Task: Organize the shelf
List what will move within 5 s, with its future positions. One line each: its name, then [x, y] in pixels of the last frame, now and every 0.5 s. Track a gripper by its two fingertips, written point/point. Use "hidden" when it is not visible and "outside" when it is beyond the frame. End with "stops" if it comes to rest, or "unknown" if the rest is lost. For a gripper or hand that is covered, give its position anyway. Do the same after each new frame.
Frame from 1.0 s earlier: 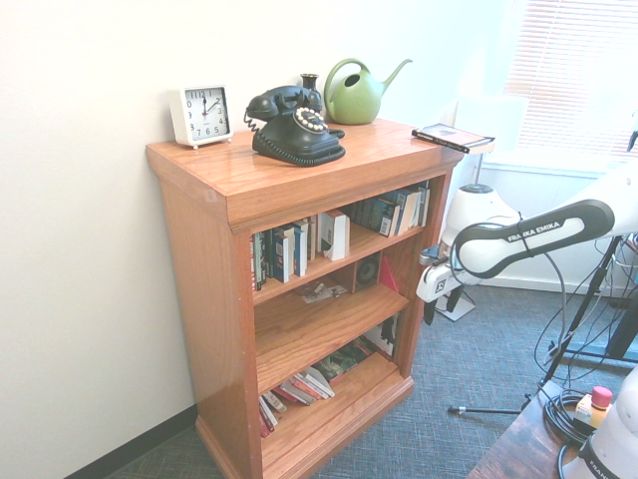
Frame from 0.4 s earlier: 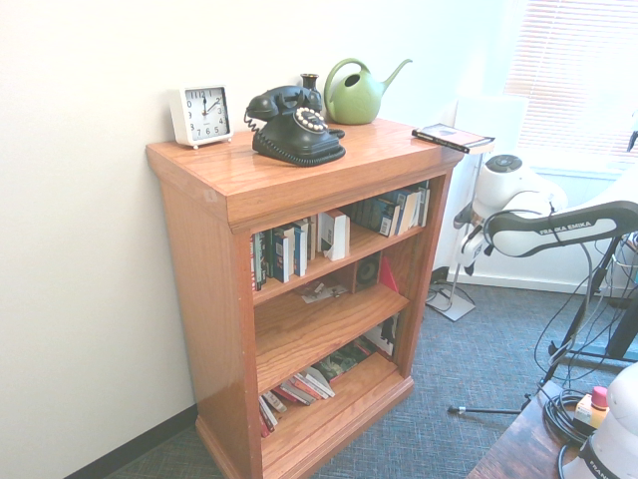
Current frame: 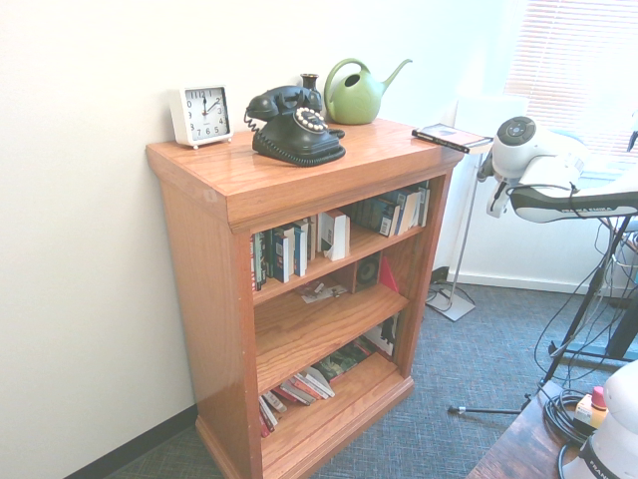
thin dark book: [454, 138] [454, 138] [454, 138] [454, 138] [453, 138] [453, 138] [459, 138] [475, 139] [484, 151] [462, 206] [420, 235]
robot gripper: [495, 215]/[506, 192] [492, 188]/[496, 156] [478, 170]/[481, 137] [469, 159]/[471, 127] [467, 154]/[468, 131] [465, 149]/[466, 136] [469, 145]/[471, 139] [483, 144]/[486, 139] [490, 155]/[494, 151] [468, 210]/[472, 206] [426, 238]/[430, 234]

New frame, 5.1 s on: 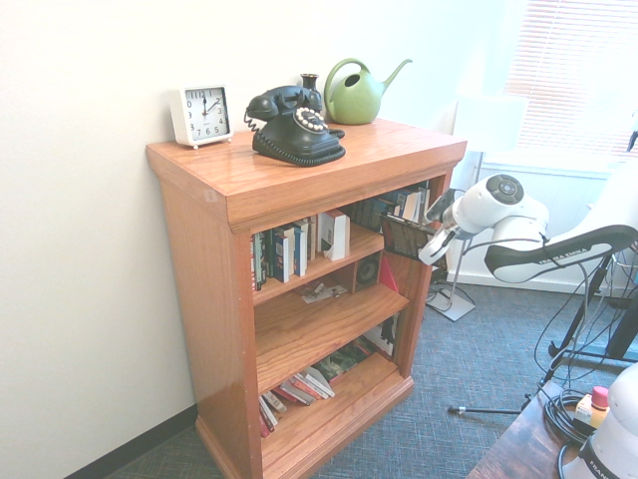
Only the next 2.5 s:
thin dark book: [411, 239] [379, 242] [365, 235] [360, 233] stops
robot gripper: [417, 242]/[421, 238] [381, 242]/[385, 239] [365, 236]/[369, 233] [360, 234]/[364, 231] [357, 235]/[364, 230] [351, 239]/[371, 225]

